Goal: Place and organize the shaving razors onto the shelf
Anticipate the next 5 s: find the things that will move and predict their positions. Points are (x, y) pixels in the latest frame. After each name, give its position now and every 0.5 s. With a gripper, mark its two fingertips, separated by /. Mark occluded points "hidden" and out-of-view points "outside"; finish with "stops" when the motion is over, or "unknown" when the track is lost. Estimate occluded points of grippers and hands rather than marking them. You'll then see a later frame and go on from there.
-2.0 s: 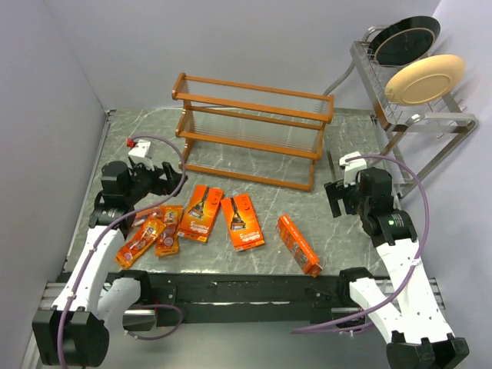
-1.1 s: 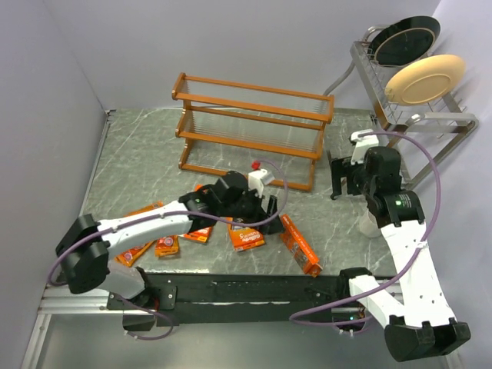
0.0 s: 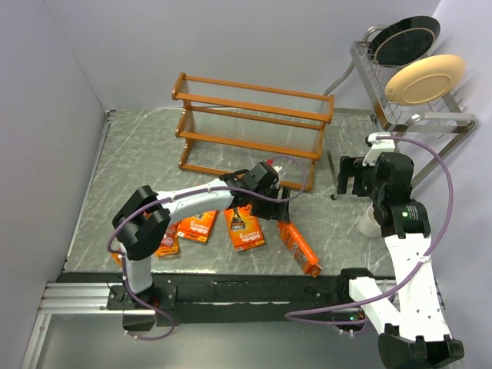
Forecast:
orange razor box: (242, 222) (242, 222) (242, 222) (242, 222) (242, 222) (242, 222) (242, 221) (243, 216) (246, 210) (244, 202) (233, 180)
orange razor box: (299, 245) (296, 247) (305, 246) (309, 246) stops
robot's left gripper: (269, 218)/(288, 221) (261, 218)/(280, 221) (275, 221)/(297, 226) (257, 213)/(279, 212) (214, 193)/(235, 188) (212, 229)/(228, 222) (220, 235)/(234, 225) (223, 234)/(237, 223) (233, 231)/(237, 227) (232, 221)/(233, 221) (215, 202)/(215, 201)
robot's right gripper: (340, 177)/(369, 175) (337, 177)/(366, 176) (336, 184)/(364, 185) (320, 200)/(345, 194) (282, 212)/(303, 203) (248, 225)/(266, 226) (251, 232)/(260, 236) (249, 230)/(252, 234) (251, 228)/(252, 230) (252, 215)/(261, 221) (267, 193)/(275, 193)

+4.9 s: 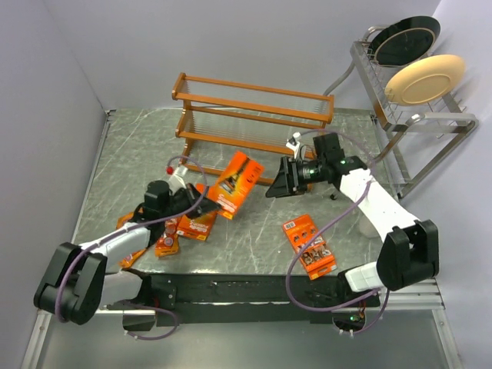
orange razor box: (234, 184) (223, 151) (217, 128) (215, 126) (209, 119) stops
orange razor box: (199, 212) (201, 211) (201, 211) (201, 211) (201, 211) (201, 211) (201, 211) (201, 211) (201, 213) (207, 213) (213, 213)
robot's left gripper: (220, 205)/(220, 205) (212, 174)/(212, 174) (210, 151)/(210, 151) (208, 149)/(208, 148) (204, 140)/(204, 137) (201, 151)/(203, 135) (180, 180)/(191, 164) (182, 213)/(198, 200) (187, 214)/(199, 205) (194, 219)/(198, 216) (198, 217)/(198, 217)
robot's right gripper: (266, 195)/(275, 196) (271, 191)/(279, 190) (275, 188)/(283, 188) (276, 188)/(284, 188) (277, 189)/(286, 190) (278, 192)/(286, 193) (276, 199)/(285, 199) (226, 215)/(237, 217) (199, 213)/(208, 217) (213, 207)/(224, 212) (226, 215)/(240, 218)

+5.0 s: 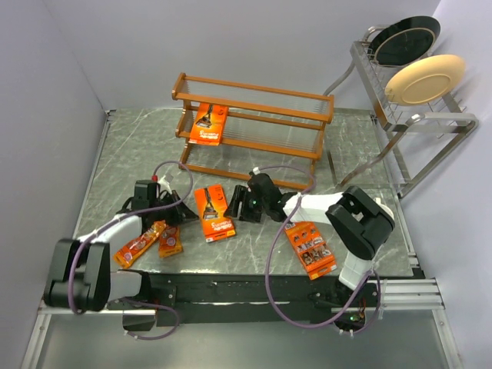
orange razor box: (214, 213) (210, 212) (212, 207) (212, 206) (213, 202) (225, 183) (238, 158) (242, 148) (245, 146) (242, 143) (247, 138)
robot's left gripper: (198, 217)/(198, 217) (192, 226)/(204, 215) (193, 228)/(205, 217) (198, 227)/(206, 219) (203, 218)/(205, 215) (210, 195)/(211, 193) (227, 168)/(228, 164) (233, 165)/(234, 161) (237, 162)/(238, 158) (235, 161)/(237, 155) (232, 172)/(238, 156)
robot's right gripper: (225, 215)/(239, 219) (223, 219)/(226, 220) (224, 219)/(224, 219) (226, 218)/(226, 218) (229, 213)/(239, 218) (254, 195)/(264, 194) (246, 181)/(254, 184) (244, 174)/(250, 182) (243, 168)/(247, 174) (244, 167)/(244, 167) (245, 159)/(245, 159)

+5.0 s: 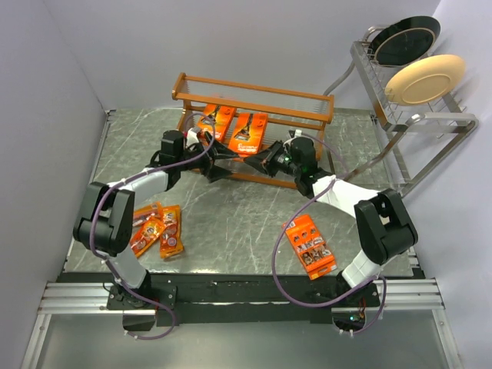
orange razor box: (247, 138) (248, 135) (253, 132) (252, 127) (253, 125) stops
robot's left gripper: (231, 172)/(238, 155) (221, 193)/(229, 185) (218, 203)/(227, 197) (217, 205)/(227, 198) (217, 206)/(226, 199) (216, 205)/(226, 199) (234, 220)/(245, 217) (253, 221)/(267, 219) (257, 226)/(268, 226) (273, 251)/(273, 251) (283, 252)/(285, 252)
robot's right gripper: (245, 159)/(245, 159) (249, 157)/(249, 157) (251, 154)/(251, 154) (251, 150)/(251, 150) (253, 147)/(253, 147) (252, 140)/(257, 150) (270, 181)/(284, 187) (306, 216)/(324, 208) (310, 238)/(325, 227) (292, 234)/(304, 231) (291, 236)/(305, 231)

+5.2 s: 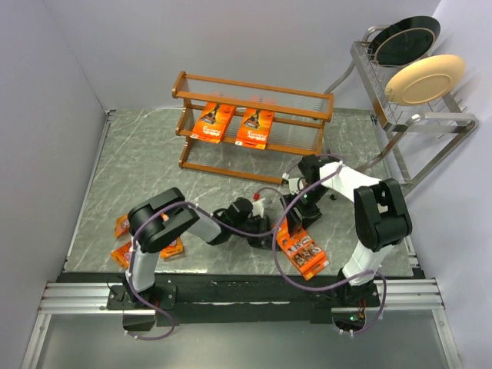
orange razor box: (300, 247) (284, 232) (276, 234) (276, 234) (271, 235) (257, 240) (247, 243) (242, 243) (231, 243) (230, 228) (229, 226)
robot's left gripper: (279, 248)/(280, 248) (262, 240)/(264, 239) (242, 213)/(250, 208) (233, 228)/(250, 222) (237, 244)/(251, 242) (243, 252)/(256, 251) (224, 259)/(242, 254) (230, 268)/(240, 265) (221, 274)/(230, 269) (214, 245)/(221, 240) (212, 253)/(219, 249)
robot's right gripper: (289, 234)/(302, 230) (270, 219)/(281, 215) (257, 235)/(262, 233) (283, 215)/(291, 211) (282, 227)/(289, 227) (264, 236)/(270, 238) (264, 239)/(276, 245) (248, 244)/(257, 251) (244, 245)/(251, 252) (236, 246)/(244, 253) (236, 244)/(244, 250)

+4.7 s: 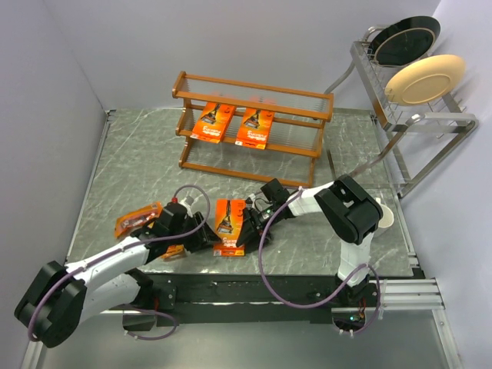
orange razor box: (230, 227) (229, 225) (231, 222) (234, 210) (235, 204) (235, 203) (245, 194) (264, 188) (280, 172) (288, 146) (291, 129)
robot's left gripper: (212, 245)/(220, 240) (213, 257)/(219, 253) (218, 247)/(219, 247) (220, 226)/(220, 226) (222, 223)/(222, 223) (222, 226)/(224, 223) (202, 220)/(214, 212) (197, 214)/(211, 206) (190, 211)/(205, 205) stops
robot's right gripper: (237, 246)/(244, 252) (236, 243)/(243, 249) (237, 242)/(245, 249) (238, 229)/(247, 240) (235, 217)/(239, 227) (237, 219)/(239, 224) (253, 205)/(255, 209) (273, 216)/(274, 219) (286, 191)/(287, 195) (292, 155)/(293, 159) (293, 144)/(294, 148)

